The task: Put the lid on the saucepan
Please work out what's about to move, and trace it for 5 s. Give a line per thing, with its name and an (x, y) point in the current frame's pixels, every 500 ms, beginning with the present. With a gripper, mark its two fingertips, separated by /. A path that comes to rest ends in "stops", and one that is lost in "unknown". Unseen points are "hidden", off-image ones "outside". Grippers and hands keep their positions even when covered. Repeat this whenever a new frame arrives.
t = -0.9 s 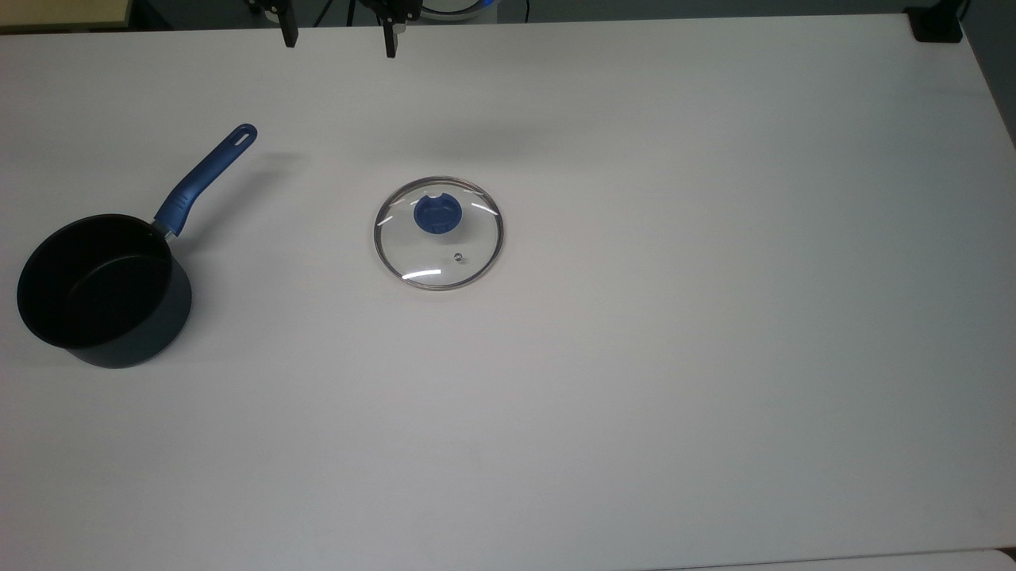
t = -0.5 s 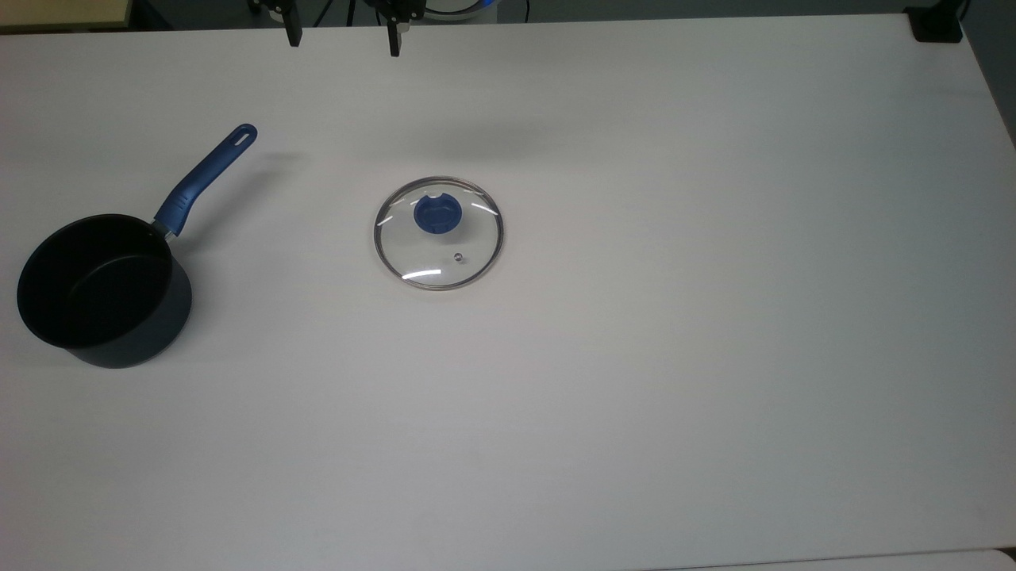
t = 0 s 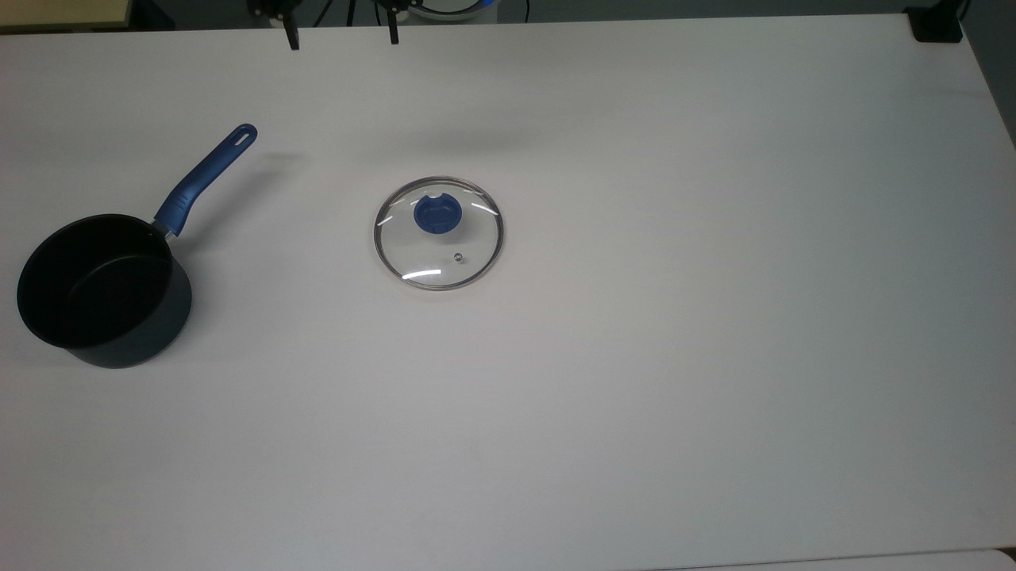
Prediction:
glass lid with blue knob: (438, 232) (438, 232) (441, 236) (443, 238) (443, 238) (403, 226) (220, 211) (82, 258) (79, 275) (95, 283) (93, 274)
gripper: (300, 46)/(389, 40) (362, 136)/(436, 139) (420, 220)/(486, 228) (411, 224)/(478, 232) (417, 226)/(471, 233) (393, 214)/(442, 222) (194, 167)/(250, 182) (41, 228)/(93, 251) (51, 245)/(102, 267) (68, 257)/(118, 278) (66, 253)/(116, 274)

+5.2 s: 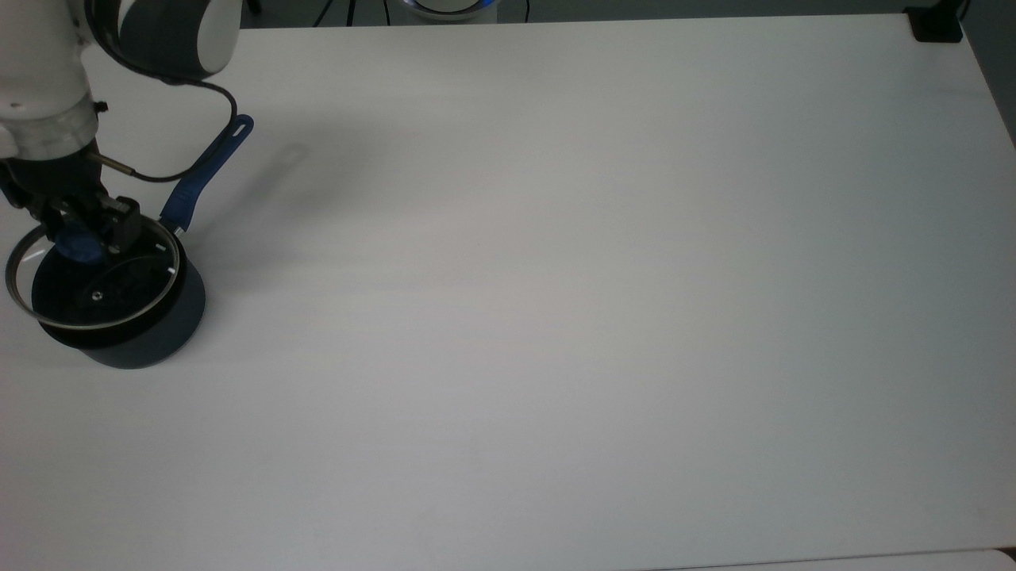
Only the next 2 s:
gripper: (65, 240)/(115, 261) (67, 234)/(118, 255) (52, 224)/(125, 254) (69, 104)/(150, 135) (263, 48)/(349, 69)

